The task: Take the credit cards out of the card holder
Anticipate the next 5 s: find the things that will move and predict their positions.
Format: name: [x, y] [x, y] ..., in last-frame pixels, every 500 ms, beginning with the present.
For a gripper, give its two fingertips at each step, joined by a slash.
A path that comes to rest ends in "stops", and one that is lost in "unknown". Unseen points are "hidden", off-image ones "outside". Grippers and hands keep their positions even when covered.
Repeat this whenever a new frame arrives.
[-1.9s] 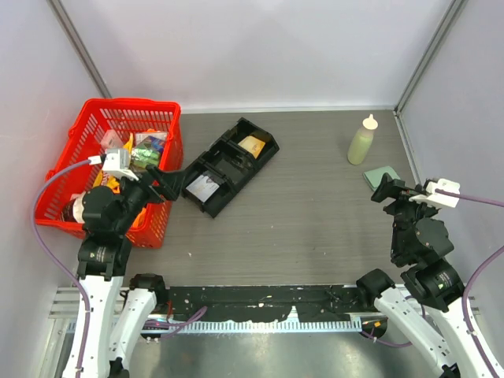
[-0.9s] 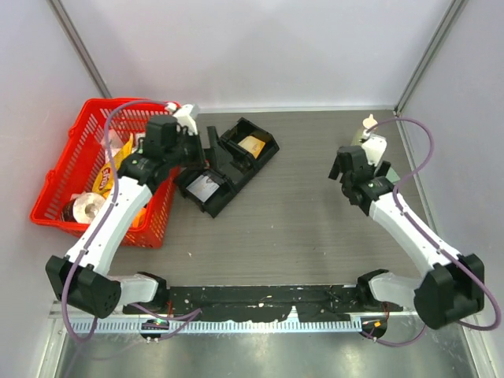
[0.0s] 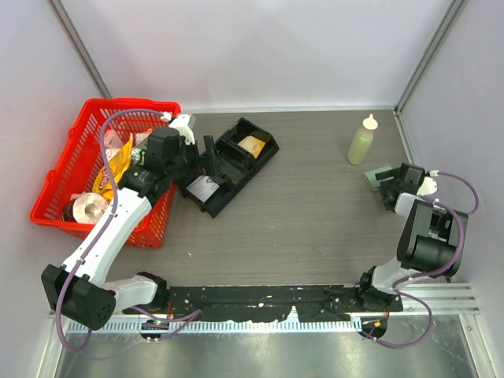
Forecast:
green card holder: [381, 180] [372, 180] [338, 187] hidden [295, 203] [295, 204] [291, 213] [284, 231] stops
robot's left gripper: [198, 163]/[224, 163] [197, 163]/[223, 163] [198, 163]/[224, 163] [199, 163]/[225, 163] [193, 160]/[220, 161] [222, 184]/[250, 188] [243, 206]/[272, 205] [242, 221]/[269, 216] [250, 231]/[275, 225] [255, 234]/[273, 229] [259, 237]/[273, 234]
robot's right gripper: [378, 177]/[385, 197] [378, 184]/[379, 187] [339, 194]/[339, 194] [319, 196]/[319, 196] [281, 223]/[292, 216] [305, 196]/[322, 195] [294, 201]/[306, 202] [289, 212]/[303, 213] [291, 219]/[302, 220] [284, 238]/[289, 238] [290, 230]/[298, 232]

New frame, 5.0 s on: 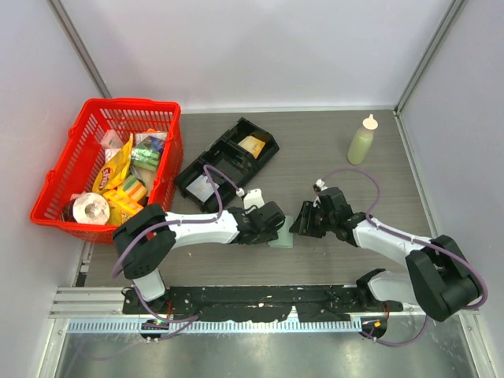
robot's left gripper: [260, 237]/[273, 234] [267, 236]/[272, 235] [267, 235]/[271, 234] [268, 226]/[278, 224] [271, 226]/[279, 226] [273, 228]/[277, 228] [263, 230]/[263, 230] [256, 239]/[256, 239] stops
robot's right gripper: [290, 230]/[298, 232] [284, 229]/[292, 231] [287, 228]/[287, 228] [286, 228]/[286, 228] [287, 228]/[287, 228] [287, 228]/[287, 228] [288, 229]/[288, 229] [285, 226]/[302, 224] [272, 233]/[293, 225] [272, 235]/[292, 225] [280, 225]/[301, 217]

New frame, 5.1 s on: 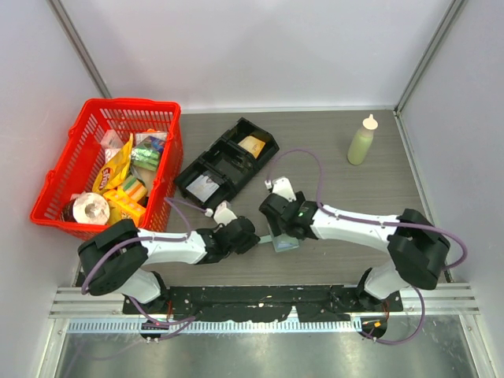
green card holder: [283, 235] [280, 235] [275, 236] [272, 235] [271, 237] [275, 236] [276, 236] [276, 236] [280, 236] stops
white credit card: hidden [292, 231] [284, 231] [280, 231] [278, 233] [286, 232] [287, 232] [287, 232] [291, 234] stops
robot's left gripper: [257, 238]/[257, 238] [249, 240]/[249, 240] [234, 237]/[248, 228] [249, 230]/[265, 223] [251, 230]/[264, 225] [253, 238]/[269, 231] [256, 238]/[270, 232] [259, 236]/[271, 231] [269, 231]/[281, 227] [294, 226]/[307, 223] [281, 222]/[294, 218]
robot's right gripper: [281, 224]/[302, 216] [302, 223]/[319, 222] [297, 227]/[310, 226] [295, 221]/[309, 220] [275, 219]/[276, 219] [287, 235]/[289, 236] [286, 234]/[287, 234] [286, 234]/[287, 234] [289, 233]/[290, 233] [310, 219]/[313, 220] [297, 226]/[299, 226]

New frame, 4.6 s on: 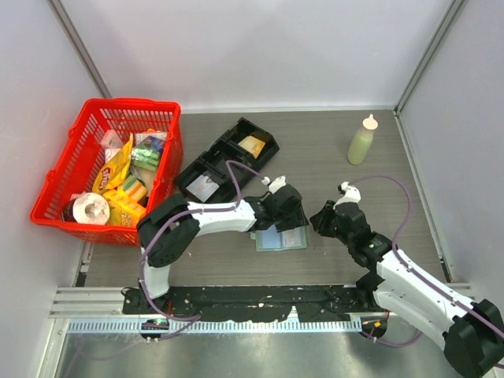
white credit card: [292, 234] [292, 234] [292, 234] [290, 233] [289, 232] [289, 232] [287, 233] [285, 234] [282, 235] stops
robot's left gripper: [294, 226]/[307, 222] [278, 227]/[291, 223] [279, 233]/[291, 229] [280, 234]/[291, 229] [282, 232]/[289, 229] [283, 232]/[285, 230] [281, 232]/[281, 232] [278, 234]/[278, 234] [273, 237]/[276, 235] [275, 235]/[283, 231] [271, 235]/[271, 235]
robot's right gripper: [311, 219]/[314, 219] [294, 228]/[296, 228] stops

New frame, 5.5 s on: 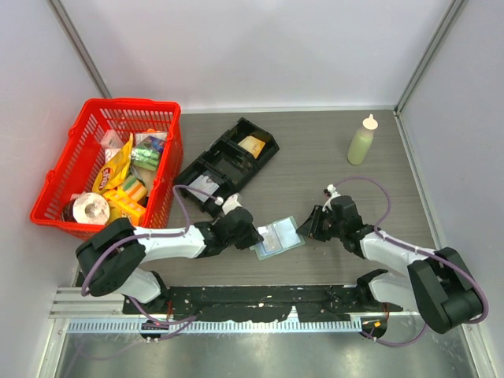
white credit card: [269, 239] [268, 239] [269, 239] [269, 238] [269, 237] [266, 216] [262, 195] [233, 184] [209, 182] [203, 188] [206, 189]
robot's left gripper: [262, 238]/[262, 238] [260, 239]/[260, 239] [261, 237]/[261, 237] [262, 237]/[262, 237] [261, 235]/[261, 235] [240, 209]/[264, 206] [187, 154]/[216, 147] [143, 164]/[174, 155] [127, 161]/[158, 148] [122, 161]/[153, 147] [130, 159]/[161, 146]
robot's right gripper: [297, 231]/[300, 232] [280, 223]/[287, 223] [271, 222]/[278, 222] [269, 225]/[274, 225] [271, 222]/[271, 222] [275, 207]/[275, 207] [274, 183]/[274, 183] [239, 167]/[239, 167] [213, 173]/[213, 173] [208, 178]/[211, 179] [220, 180]/[231, 179]

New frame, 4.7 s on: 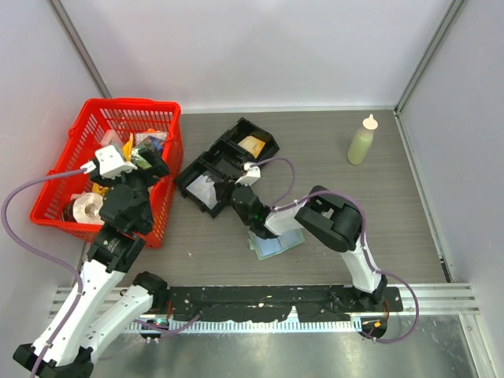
robot's left gripper: [124, 160]/[155, 147] [141, 157]/[172, 148] [201, 163]/[230, 163] [229, 216]/[257, 217] [228, 238]/[253, 234] [244, 243]/[250, 242] [246, 244]/[246, 244] stops
robot's right gripper: [215, 184]/[219, 185] [226, 178]/[242, 174] [257, 222]/[274, 214] [264, 246]/[280, 237] [263, 250]/[278, 241] [264, 249]/[278, 240] [275, 241]/[290, 234] [295, 225]/[311, 221] [263, 243]/[280, 230] [262, 250]/[278, 236] [268, 242]/[284, 230]

